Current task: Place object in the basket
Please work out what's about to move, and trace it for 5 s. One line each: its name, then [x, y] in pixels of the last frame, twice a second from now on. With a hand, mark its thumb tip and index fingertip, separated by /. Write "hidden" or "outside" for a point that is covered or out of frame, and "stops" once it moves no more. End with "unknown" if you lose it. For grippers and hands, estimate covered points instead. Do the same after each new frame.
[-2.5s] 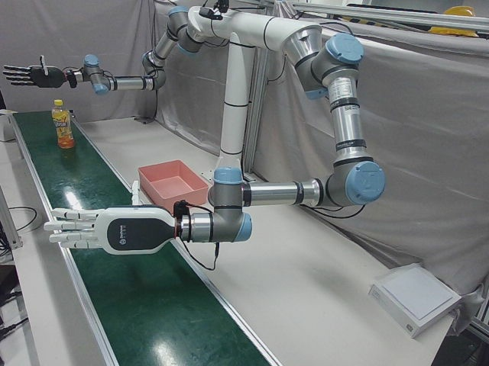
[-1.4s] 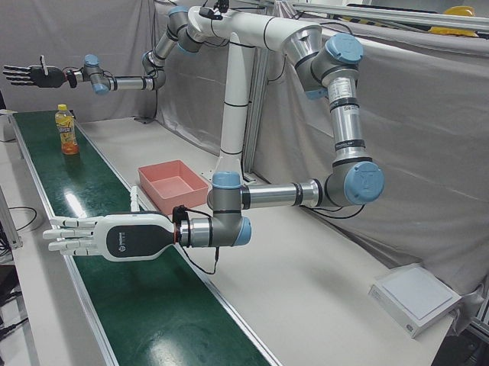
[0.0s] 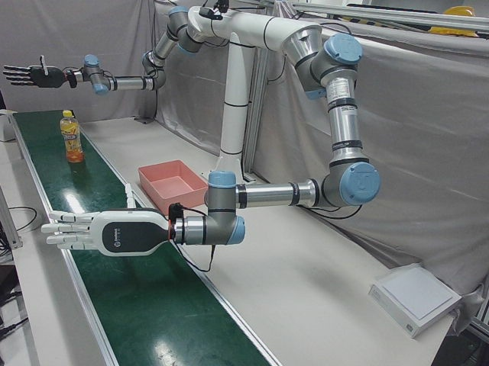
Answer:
orange drink bottle with yellow cap: [72, 138] [74, 141] [76, 144] [78, 147] [80, 150] [82, 153] [85, 157] [87, 160] [89, 164] [92, 168] [95, 172]
right robot hand: [128, 185]/[50, 214] [128, 185]/[50, 215] [128, 185]/[50, 216] [128, 185]/[51, 216] [128, 184]/[51, 214] [127, 183]/[51, 211] [124, 177]/[50, 204] [120, 166]/[47, 192] [116, 155]/[44, 181] [110, 154]/[34, 179] [112, 157]/[37, 181]

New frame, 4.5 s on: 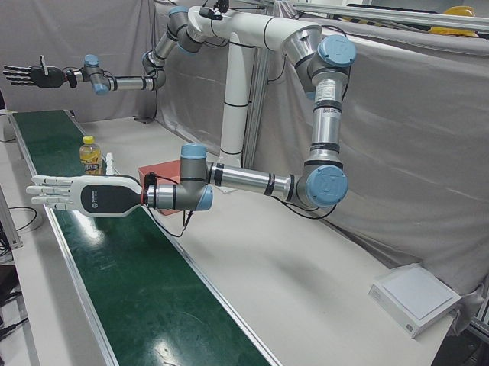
orange drink bottle with yellow cap: [92, 169] [95, 173] [98, 177] [101, 182] [104, 186] [107, 188] [108, 183] [109, 178] [121, 164] [140, 146] [149, 146]
right robot hand: [109, 154]/[33, 179] [112, 157]/[37, 181] [115, 160]/[41, 183] [116, 166]/[45, 190] [119, 167]/[50, 189] [121, 167]/[58, 186] [121, 165]/[72, 179] [120, 164]/[85, 171] [132, 154]/[104, 158] [150, 139]/[126, 141] [159, 139]/[133, 140]

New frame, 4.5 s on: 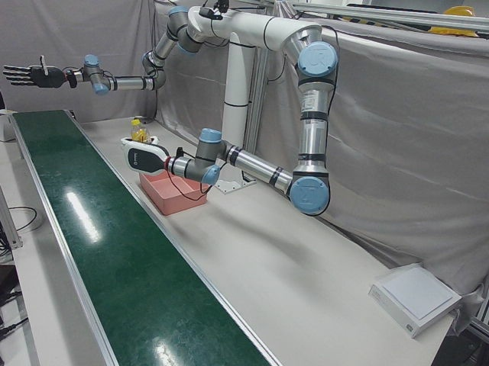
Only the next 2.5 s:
orange drink bottle with yellow cap: [141, 144] [150, 146] [158, 149] [166, 152] [174, 168] [182, 184]
right robot hand: [152, 137]/[128, 140] [160, 139]/[134, 140] [168, 141]/[141, 141] [175, 142]/[147, 142] [175, 138]/[144, 139] [176, 133]/[141, 135]

